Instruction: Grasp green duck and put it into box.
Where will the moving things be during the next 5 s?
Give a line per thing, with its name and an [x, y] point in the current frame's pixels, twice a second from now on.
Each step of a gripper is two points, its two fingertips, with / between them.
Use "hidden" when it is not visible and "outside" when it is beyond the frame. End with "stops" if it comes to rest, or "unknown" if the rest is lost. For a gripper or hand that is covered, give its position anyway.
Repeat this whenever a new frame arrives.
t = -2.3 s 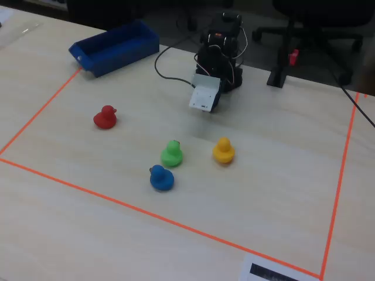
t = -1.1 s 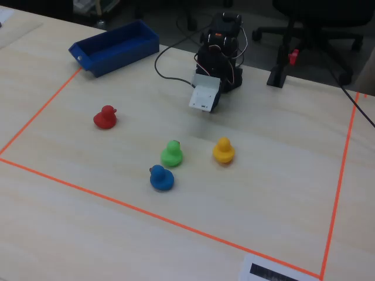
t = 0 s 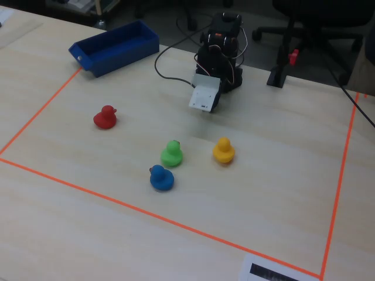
green rubber duck: [172, 154] [172, 154] [172, 154] [172, 154] [172, 154] [172, 154] [172, 154] [172, 154] [171, 154] [168, 154] [163, 154]
gripper: [205, 112]/[207, 113] [205, 112]/[207, 113] [201, 114]/[201, 114] [178, 107]/[189, 111] [167, 127]/[194, 135] [165, 147]/[194, 156] [156, 153]/[185, 164] [158, 151]/[185, 162] [159, 152]/[187, 163] [159, 156]/[175, 161] [160, 155]/[163, 156]

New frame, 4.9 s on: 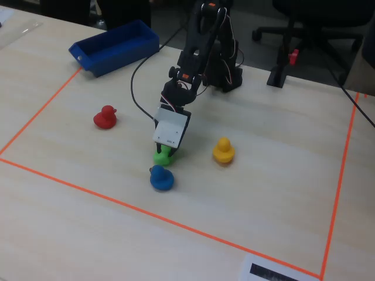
green rubber duck: [163, 155] [140, 127] [107, 78] [89, 26] [103, 19] [113, 31] [124, 36] [135, 41] [140, 43] stops
gripper: [160, 155]/[164, 157] [148, 139]/[151, 141] [94, 71]/[95, 73] [84, 15]/[84, 17] [109, 23]/[108, 25] [112, 30]/[111, 32] [115, 38]/[115, 40] [117, 42]/[114, 49] [85, 33]/[85, 33] [162, 89]/[162, 89] [198, 119]/[198, 119]

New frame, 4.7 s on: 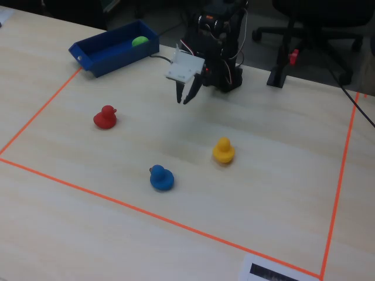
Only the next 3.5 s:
gripper: [180, 104]/[180, 104] [199, 120]/[199, 120] [203, 114]/[203, 114] [203, 112]/[204, 112] stops

